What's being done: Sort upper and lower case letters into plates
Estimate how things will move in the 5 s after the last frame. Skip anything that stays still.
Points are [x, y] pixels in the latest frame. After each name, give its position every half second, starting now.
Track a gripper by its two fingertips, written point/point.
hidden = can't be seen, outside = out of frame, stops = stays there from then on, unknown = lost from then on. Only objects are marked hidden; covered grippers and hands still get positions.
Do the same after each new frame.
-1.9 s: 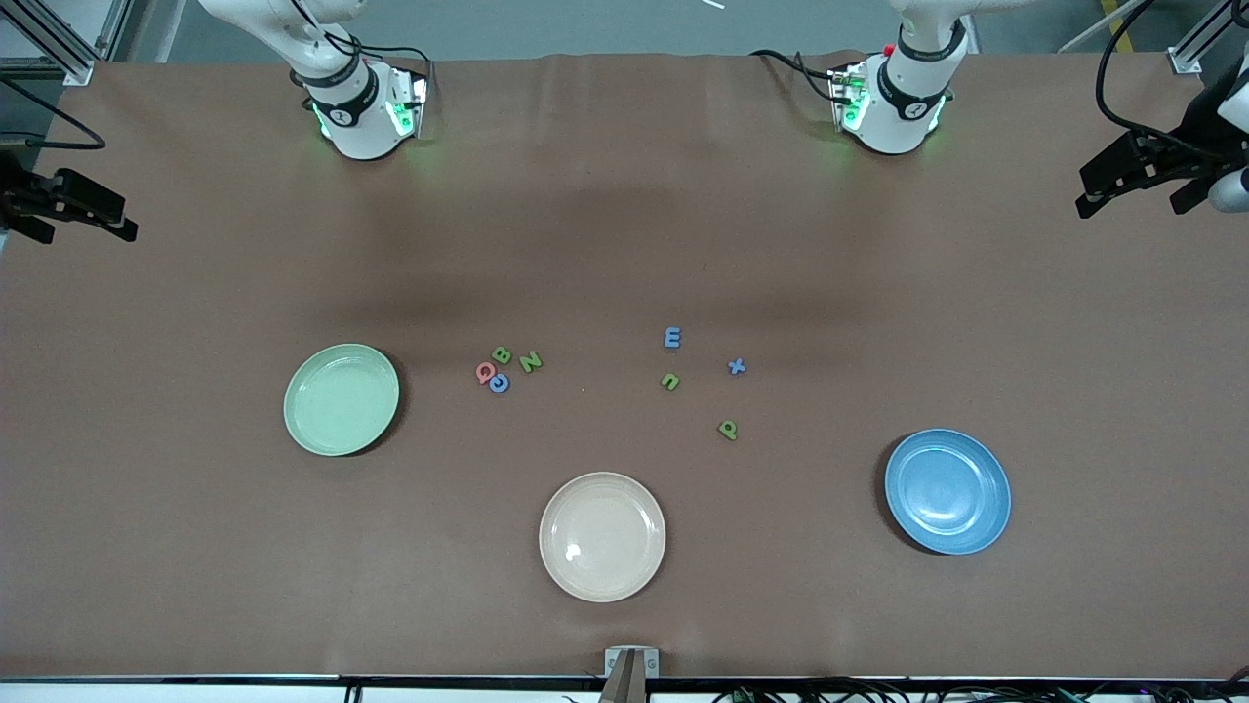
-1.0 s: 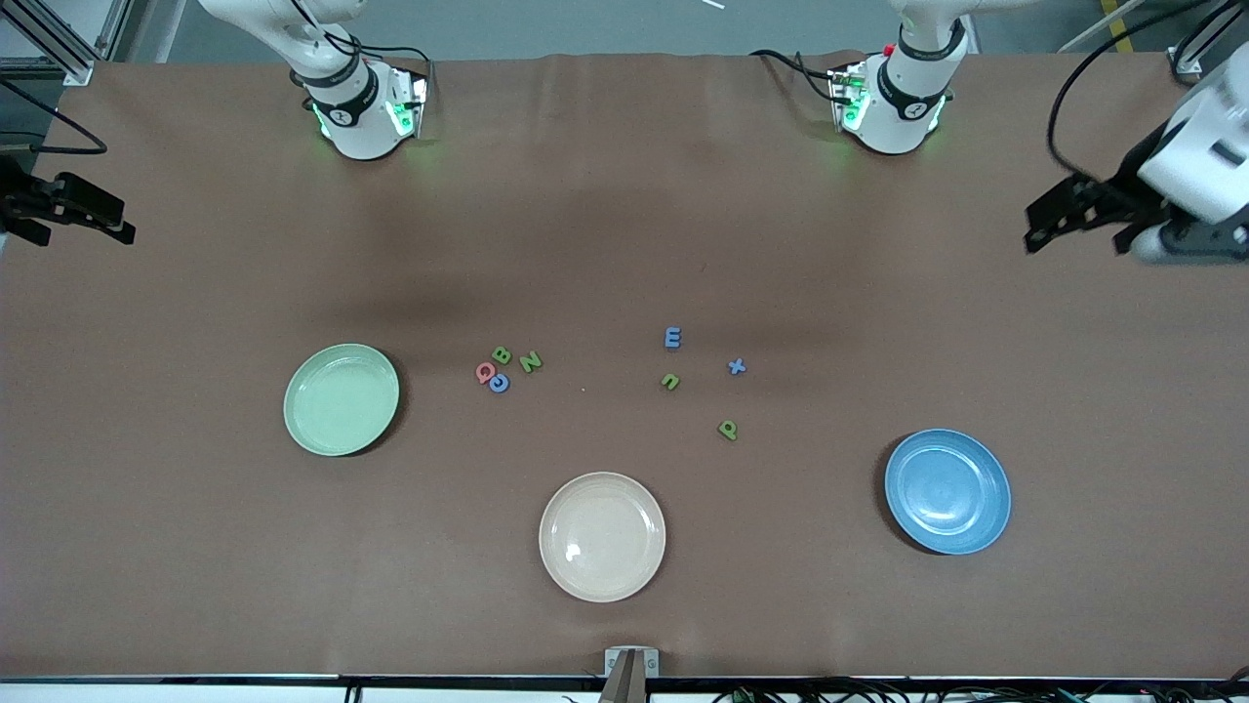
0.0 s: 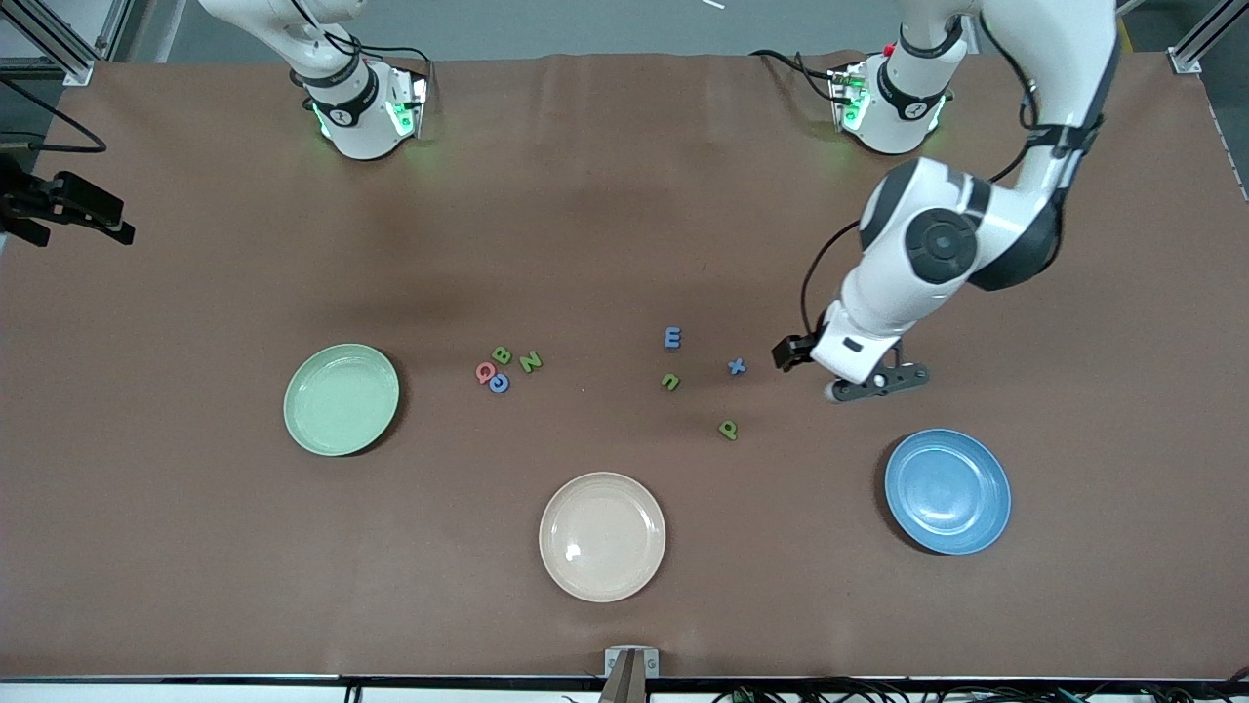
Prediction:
blue letter x: [736, 365] hidden hidden hidden hidden hidden hidden hidden hidden [948, 473] [948, 473]
robot's left gripper: [785, 367]/[839, 355] [729, 361]/[768, 350] [728, 363]/[757, 355] [724, 373]/[749, 365] [731, 375]/[744, 371] [833, 414]/[848, 410] [940, 447]/[955, 445] [946, 474]/[972, 471] [852, 475]/[902, 461] [744, 456]/[781, 431] [710, 444]/[734, 420]
robot's right gripper: [53, 240]/[131, 238] [52, 240]/[130, 237] [36, 237]/[116, 235] [67, 265]/[143, 262] [84, 305]/[157, 303] [114, 342]/[183, 341] [243, 389]/[299, 401] [345, 409]/[391, 425] [420, 402]/[462, 421] [437, 391]/[477, 409] [459, 376]/[499, 395]

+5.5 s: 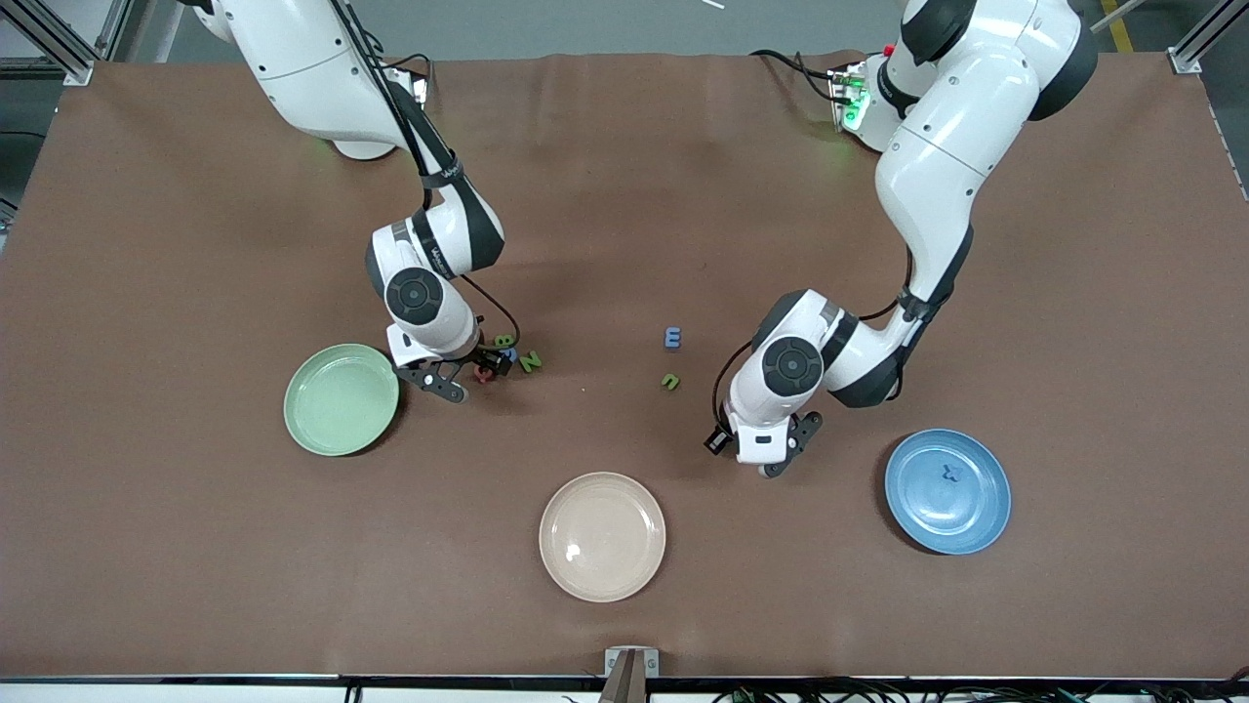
red letter Q: [486, 375] [484, 375] [482, 377] [482, 375] hidden hidden hidden hidden hidden [347, 379] [347, 379]
robot's left gripper: [715, 441]/[733, 421] [748, 447]/[758, 436] [863, 475]/[874, 464] [923, 474]/[937, 463] [848, 465]/[889, 434] [699, 414]/[734, 379] [666, 396]/[690, 362] [659, 392]/[676, 364] [664, 389]/[671, 377] [728, 430]/[734, 418] [862, 477]/[870, 464]
robot's right gripper: [458, 349]/[498, 367] [461, 355]/[499, 372] [465, 361]/[497, 375] [473, 366]/[489, 373] [387, 388]/[406, 394] [334, 380]/[352, 384] [336, 372]/[362, 378] [347, 373]/[394, 388] [438, 360]/[482, 380] [470, 357]/[511, 377] [484, 353]/[523, 371]

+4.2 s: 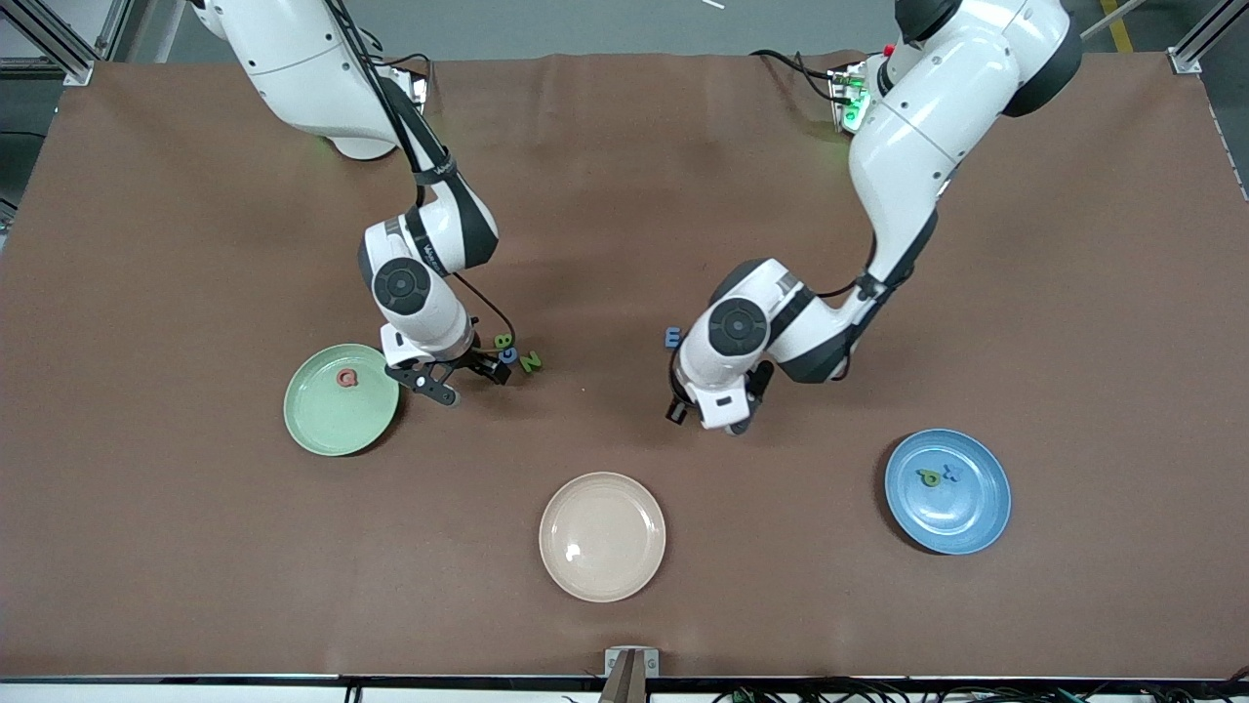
blue letter G: [507, 355] [508, 356] [509, 357] [509, 357] hidden hidden hidden [366, 395] stops
robot's left gripper: [676, 402]/[682, 390] [786, 454]/[794, 441] [902, 483]/[911, 471] [949, 479]/[966, 460] [875, 447]/[915, 411] [745, 392]/[782, 365] [675, 355]/[708, 342] [645, 325]/[672, 319] [652, 331]/[678, 328] [660, 336]/[685, 334] [662, 338]/[680, 337]
robot's right gripper: [455, 358]/[497, 378] [477, 356]/[517, 374] [492, 349]/[530, 366] [506, 350]/[527, 360] [503, 352]/[521, 360] [403, 372]/[424, 379] [348, 388]/[368, 392] [355, 386]/[386, 392] [363, 373]/[412, 384] [441, 357]/[487, 374] [474, 337]/[511, 360]

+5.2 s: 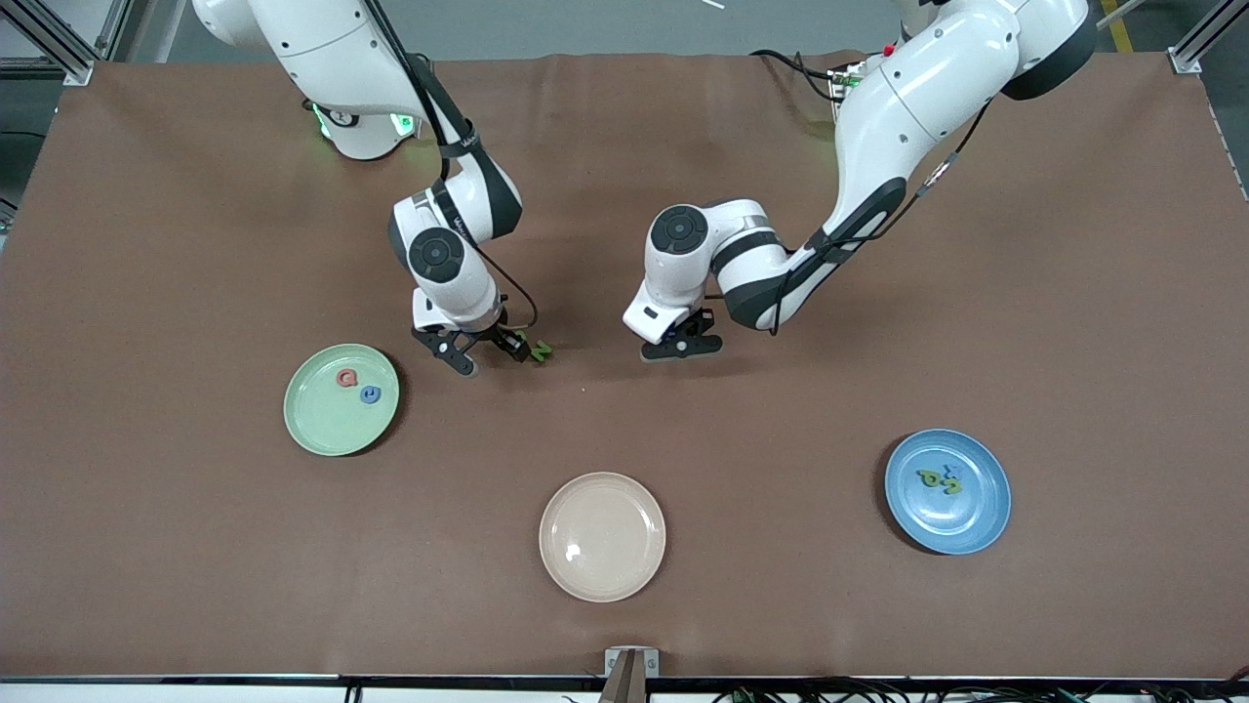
green letter B: hidden hidden [502, 346] hidden hidden [314, 396] stops
robot's left gripper: [664, 343]/[677, 341] [713, 397]/[727, 393] [867, 458]/[880, 452] [953, 465]/[971, 458] [959, 473]/[1009, 455] [1056, 440]/[1120, 426] [1097, 377]/[1174, 369] [1098, 339]/[1182, 332] [1070, 316]/[1160, 309] [1039, 300]/[1125, 285] [1090, 259]/[1177, 241]
robot's right gripper: [487, 332]/[518, 355] [507, 330]/[526, 345] [498, 340]/[509, 348] [384, 375]/[398, 380] [302, 389]/[317, 392] [309, 392]/[323, 395] [299, 389]/[338, 397] [415, 367]/[460, 388] [507, 346]/[548, 370] [527, 348]/[561, 367] [534, 346]/[552, 356]

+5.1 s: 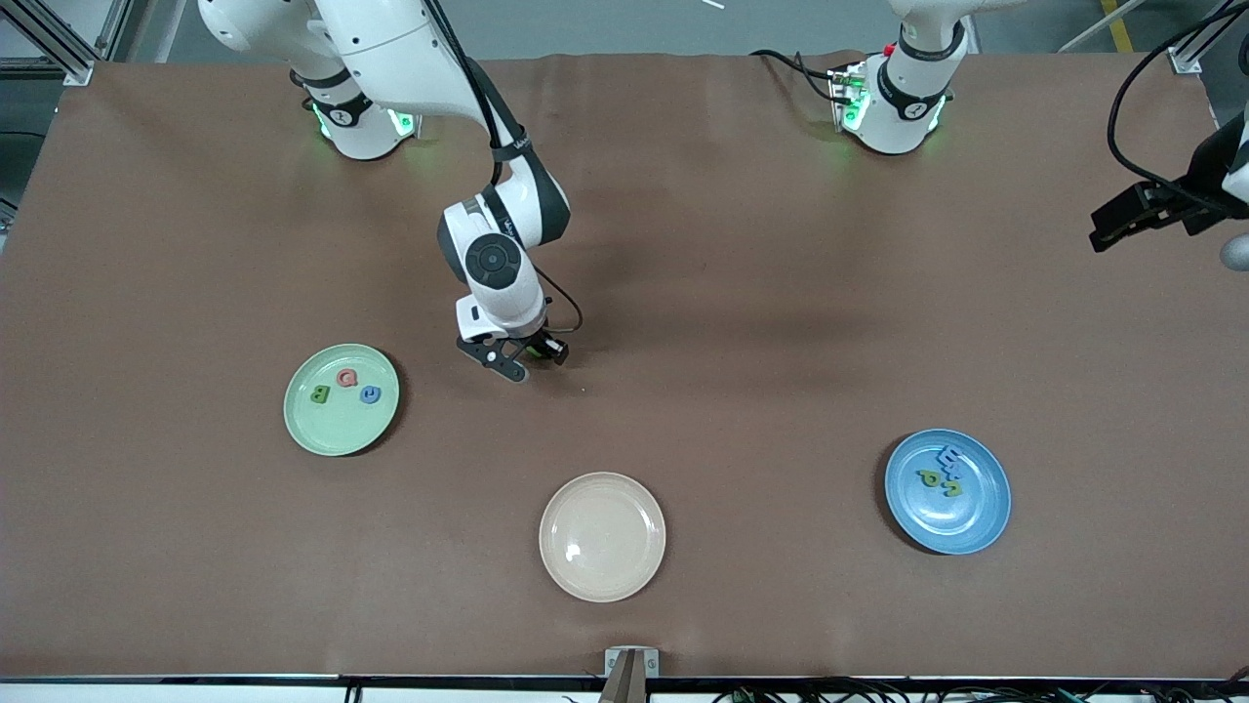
robot's left gripper: [1093, 246]/[1178, 231] [1060, 216]/[1143, 206] [1047, 217]/[1131, 211] [1047, 218]/[1132, 213] [1056, 219]/[1140, 213] [1054, 219]/[1138, 214] [1055, 219]/[1138, 214] [1067, 221]/[1151, 214] stops
robot's right gripper: [529, 344]/[547, 354] [444, 364]/[465, 373] [328, 406]/[349, 410] [327, 417]/[348, 421] [320, 413]/[356, 419] [287, 401]/[339, 409] [179, 380]/[244, 385] [113, 383]/[185, 386] [123, 382]/[194, 383] [104, 359]/[178, 358] [85, 319]/[154, 316]

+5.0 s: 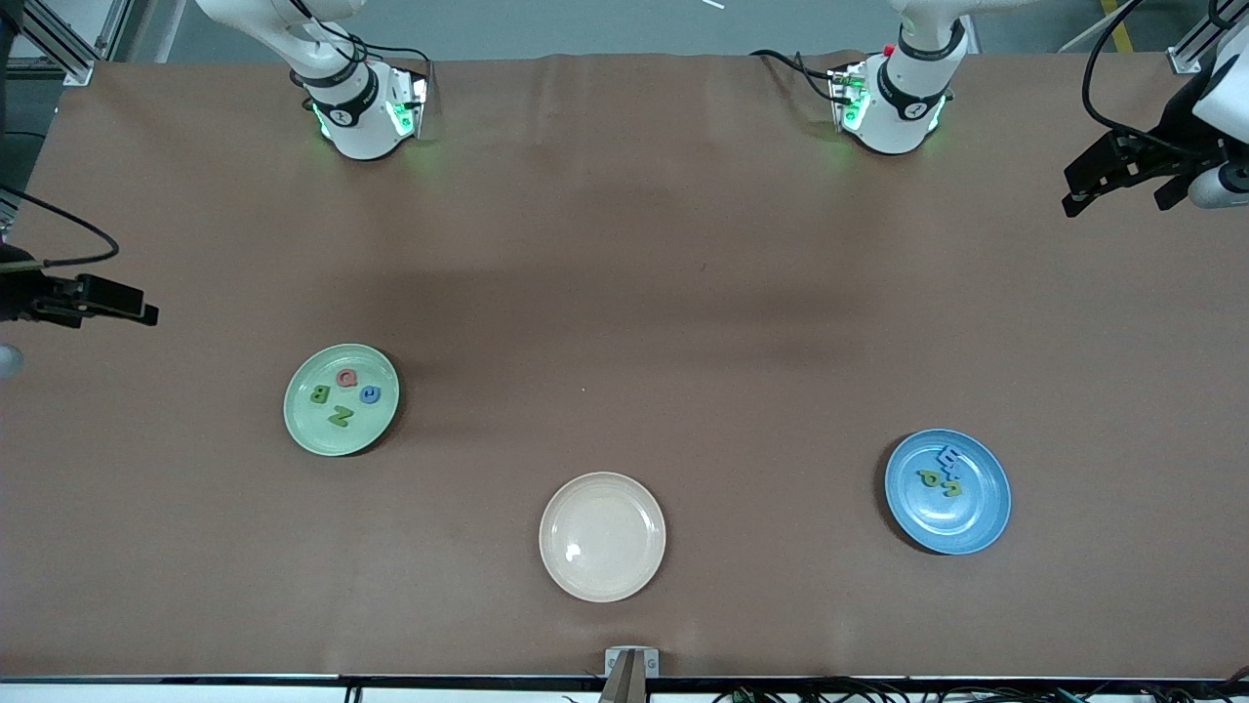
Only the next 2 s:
robot's right gripper: [85, 320]/[155, 317] [95, 283]/[166, 277] [106, 265]/[178, 257] [95, 250]/[170, 242] [93, 248]/[168, 241]

